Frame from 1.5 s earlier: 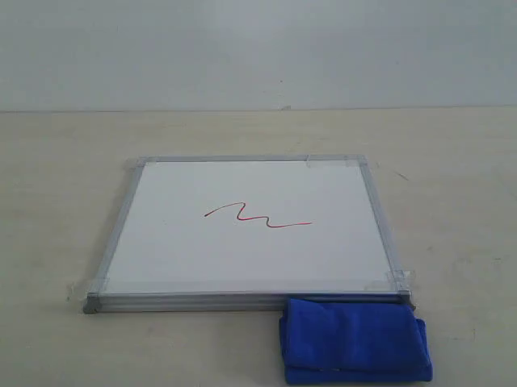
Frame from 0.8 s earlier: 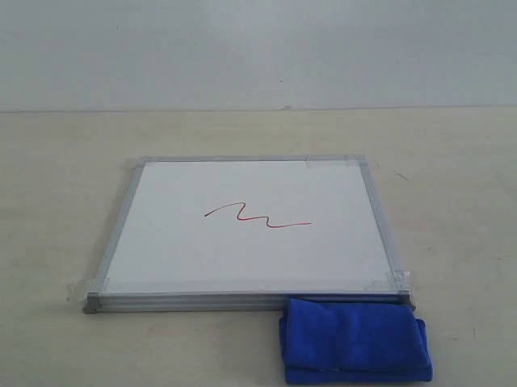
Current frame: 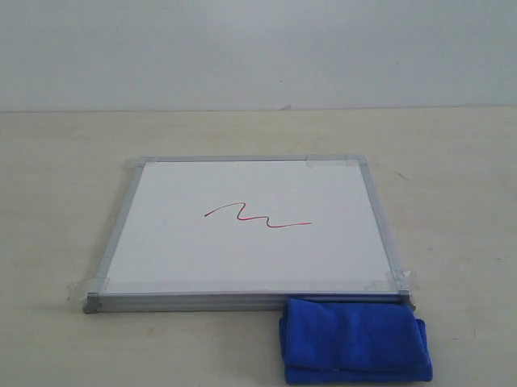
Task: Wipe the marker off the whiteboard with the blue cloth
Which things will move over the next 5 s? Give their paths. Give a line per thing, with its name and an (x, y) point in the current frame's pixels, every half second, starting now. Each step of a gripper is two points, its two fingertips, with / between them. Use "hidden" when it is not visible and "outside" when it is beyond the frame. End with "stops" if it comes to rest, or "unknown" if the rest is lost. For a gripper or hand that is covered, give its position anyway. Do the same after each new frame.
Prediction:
blue cloth: (355, 341) (355, 341) (355, 341) (355, 341) (355, 341) (355, 342) (355, 343) (355, 345) (326, 275) (254, 189) (213, 208)
robot's right gripper: outside outside (463, 145)/(463, 145) (401, 257)/(401, 257) (373, 308)/(378, 295) (358, 320)/(387, 279) (351, 332)/(383, 296) (363, 329)/(370, 322) (356, 272)/(362, 265) (284, 164)/(291, 160) (238, 183)/(245, 181)

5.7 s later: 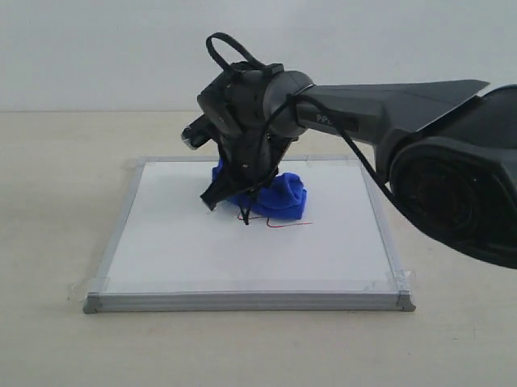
blue cloth: (260, 192) (164, 220) (240, 199) (271, 205) (321, 198) (326, 209) (332, 221) (331, 222) (330, 223) (386, 205) (419, 198)
robot's right gripper: (287, 176)/(292, 171) (197, 196)/(202, 193) (301, 171)/(307, 168) (266, 203)/(270, 198) (327, 186)/(332, 183) (253, 222)/(257, 217) (360, 215)/(367, 214) (318, 222)/(322, 218) (355, 208)/(360, 207) (406, 181)/(413, 182) (442, 186)/(448, 189)

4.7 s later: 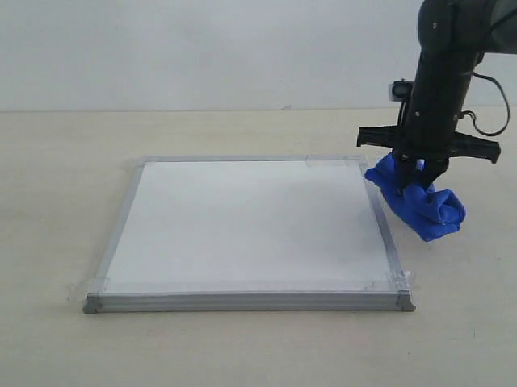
blue cloth: (415, 198) (422, 199) (423, 205) (425, 210) (417, 211) (409, 211) stops
robot's right gripper: (440, 183)/(447, 185) (443, 183)/(450, 186) (437, 176)/(480, 191) (448, 200)/(475, 207) (449, 205)/(452, 207) (434, 204)/(437, 206) (407, 183)/(450, 198) (483, 74)/(485, 75) outside outside outside

